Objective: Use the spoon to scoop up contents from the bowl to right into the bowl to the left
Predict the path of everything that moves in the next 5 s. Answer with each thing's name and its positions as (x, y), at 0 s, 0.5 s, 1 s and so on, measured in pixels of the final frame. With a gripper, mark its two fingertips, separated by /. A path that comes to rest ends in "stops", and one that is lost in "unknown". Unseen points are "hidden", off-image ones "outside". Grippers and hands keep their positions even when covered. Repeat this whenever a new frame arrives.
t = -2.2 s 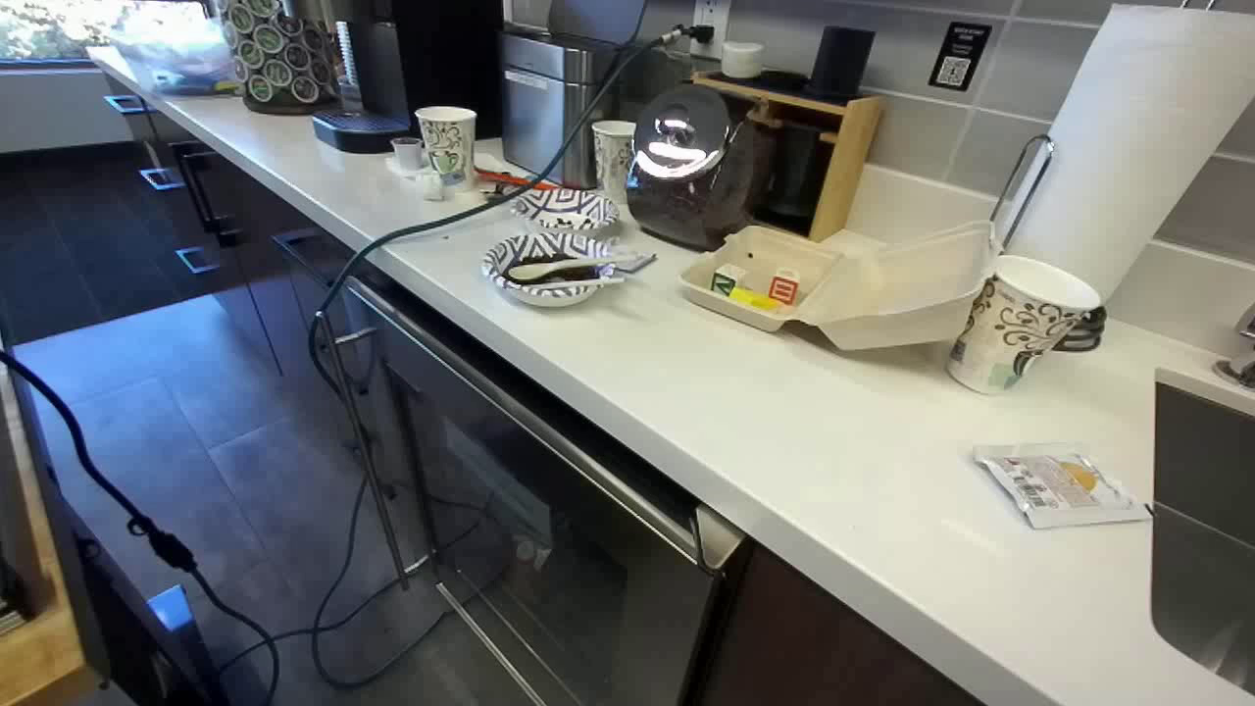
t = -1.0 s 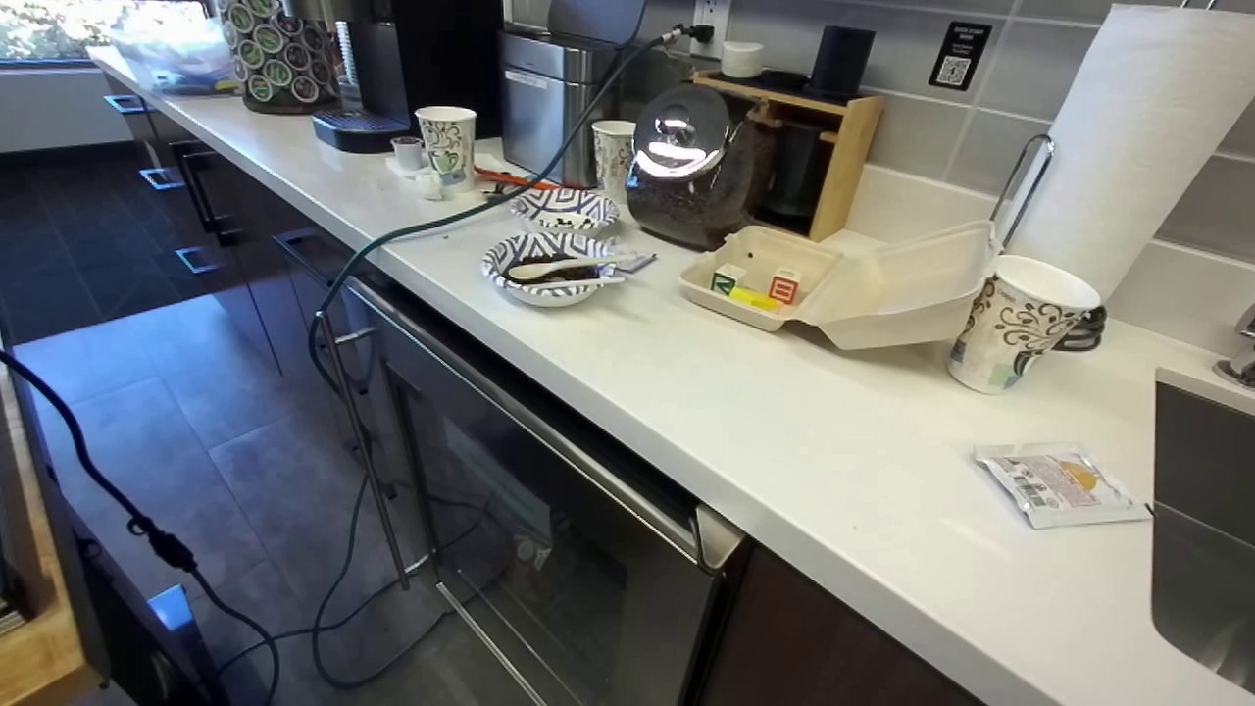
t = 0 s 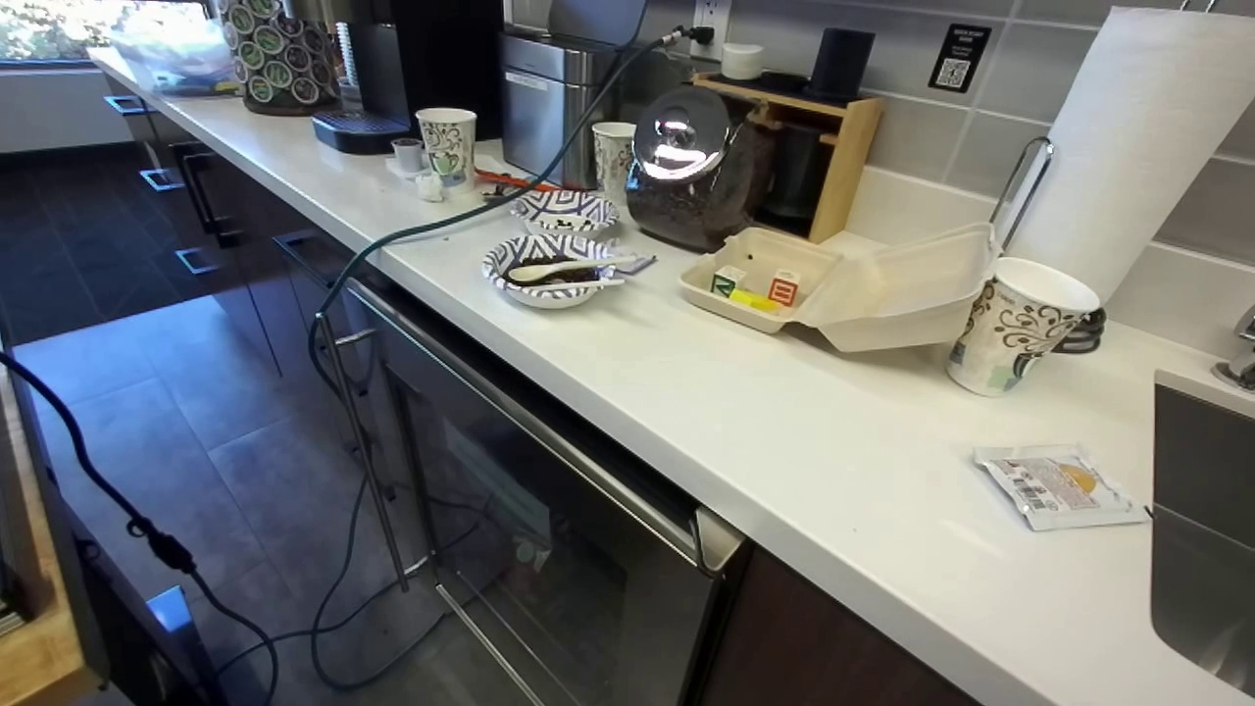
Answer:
gripper: outside (391, 15)/outside (415, 33)/outside (508, 178)/(495, 133) (615, 214)/(598, 181) (611, 220)/(603, 186) (619, 248)/(618, 212) (621, 279)/(624, 244) (631, 272)/(632, 244) (634, 269)/(634, 258) (652, 259)/(652, 255)

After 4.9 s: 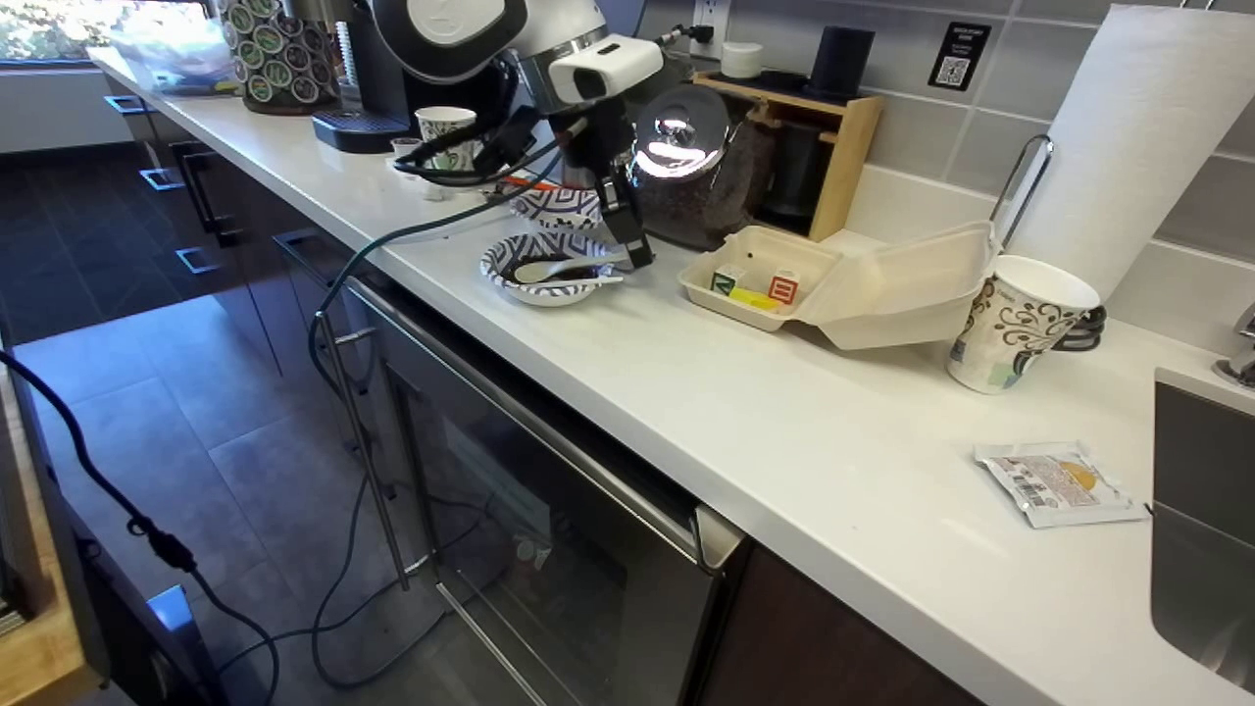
beige plastic spoon: (569, 265) (607, 235) (622, 224) (611, 223) (624, 243) (624, 242) (624, 241) (622, 242) (621, 243) (618, 244) (607, 247)
gripper: (644, 264)/(644, 260) (690, 217)/(690, 212) (694, 190)/(693, 186) (675, 186)/(675, 182) (683, 207)/(684, 202) (683, 216)/(684, 211) (685, 200)/(686, 196) (697, 190)/(699, 186) (676, 206)/(678, 203) (677, 198)/(679, 196) (667, 218)/(668, 216)

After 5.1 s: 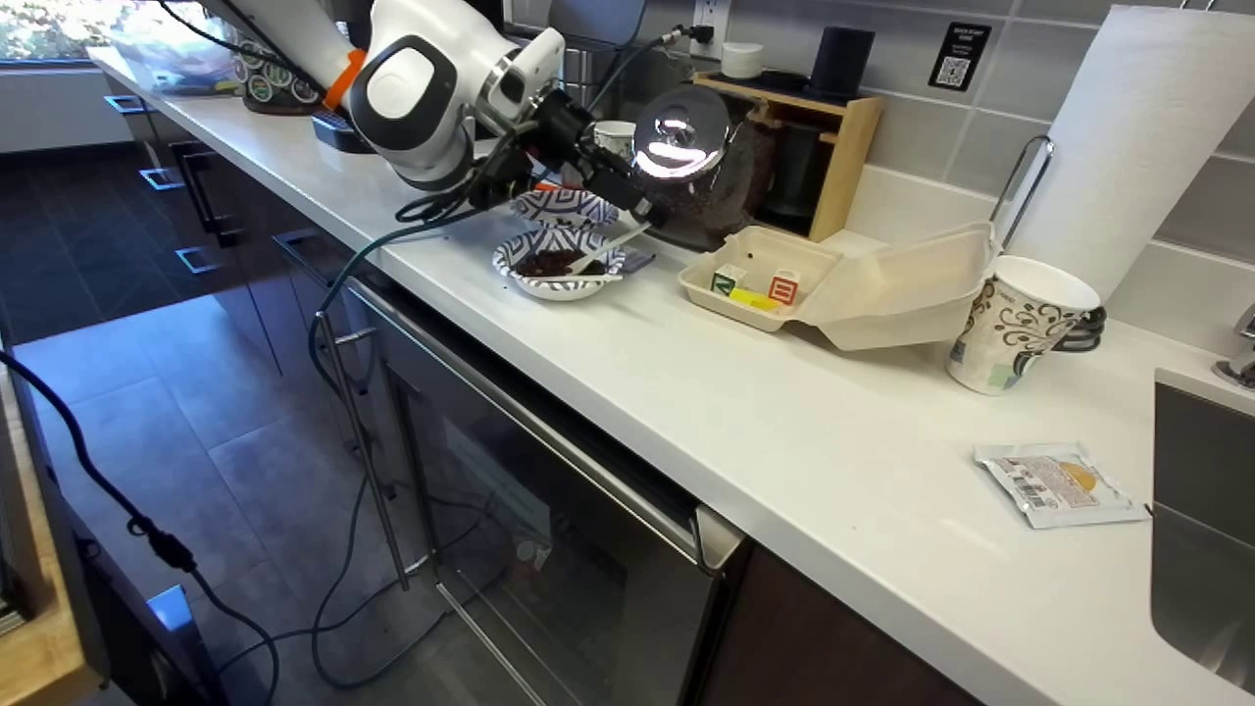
beige plastic spoon: (606, 247) (577, 269) (561, 254) (548, 236) (558, 214) (567, 191) (567, 194) (578, 169) (582, 137) (577, 120) (582, 123)
patterned paper bowl of coffee beans: (559, 263) (546, 265) (536, 264) stops
gripper: (664, 224)/(665, 222) (639, 266)/(639, 265) (620, 284)/(621, 282) (611, 259)/(613, 256) (622, 243)/(624, 240) (638, 209)/(639, 207) (637, 214)/(637, 211) (651, 180)/(651, 178) (653, 141)/(654, 140) (646, 111)/(647, 110) (643, 114)/(645, 113)

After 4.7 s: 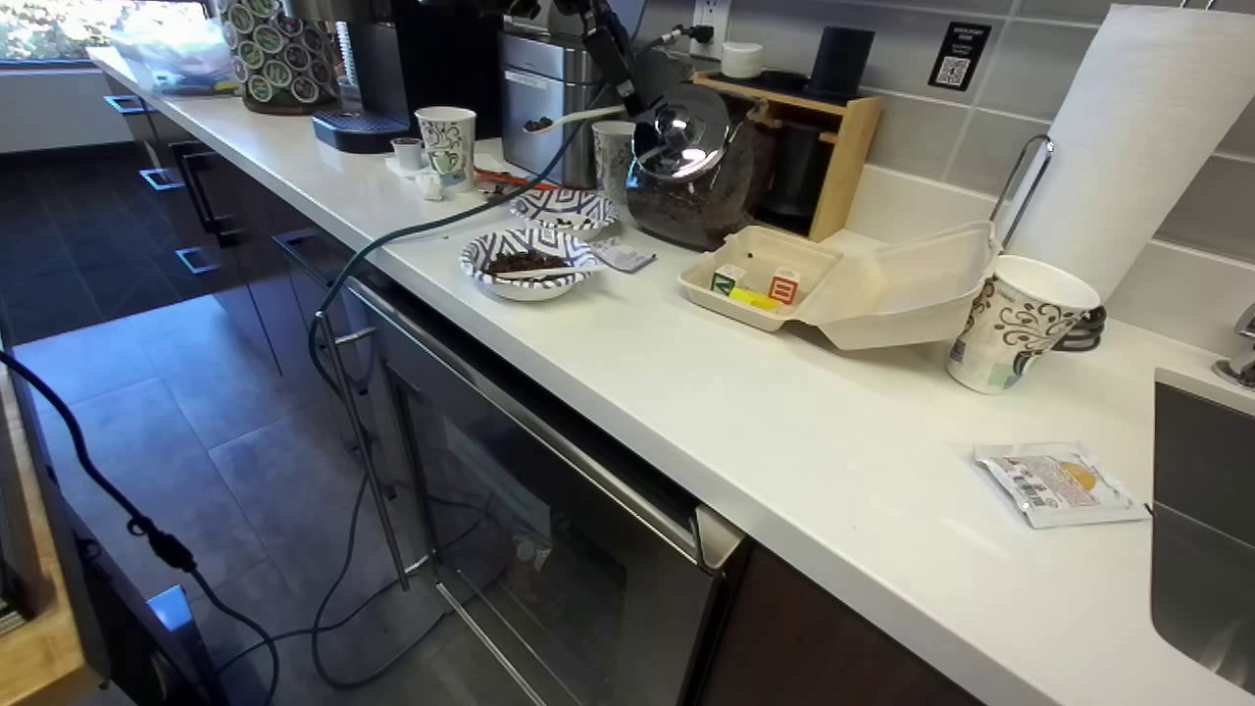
beige plastic spoon: (575, 118) (586, 125) (602, 121) (618, 115) (618, 108) (618, 101) (606, 108) (597, 111) (592, 109) (579, 132) (562, 190)
gripper: (641, 113)/(643, 112) (648, 111)/(650, 110) (662, 100)/(664, 99) (668, 71)/(669, 70) (667, 56)/(668, 55) (663, 46)/(665, 44) (651, 63)/(653, 60) (639, 55)/(642, 52) (634, 52)/(636, 48) (638, 104)/(640, 99) (619, 218)/(621, 213)

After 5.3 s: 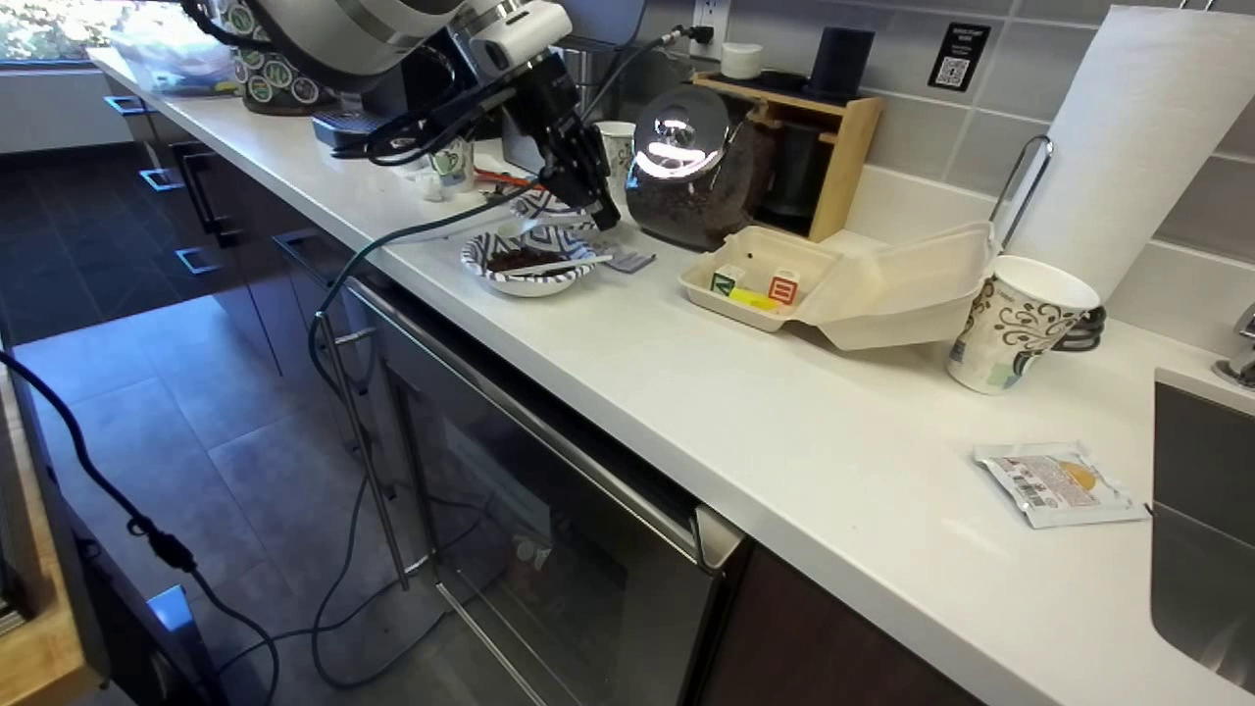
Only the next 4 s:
beige plastic spoon: (553, 222) (578, 192) (577, 192) (578, 209) (563, 231) (559, 246) (567, 257) stops
gripper: (611, 226)/(614, 222) (644, 196)/(647, 193) (636, 195)/(638, 193) (641, 208)/(643, 206) (639, 221)/(641, 219) (635, 233)/(636, 231) (631, 234)/(640, 230) (654, 202)/(668, 186) (652, 213)/(666, 196)

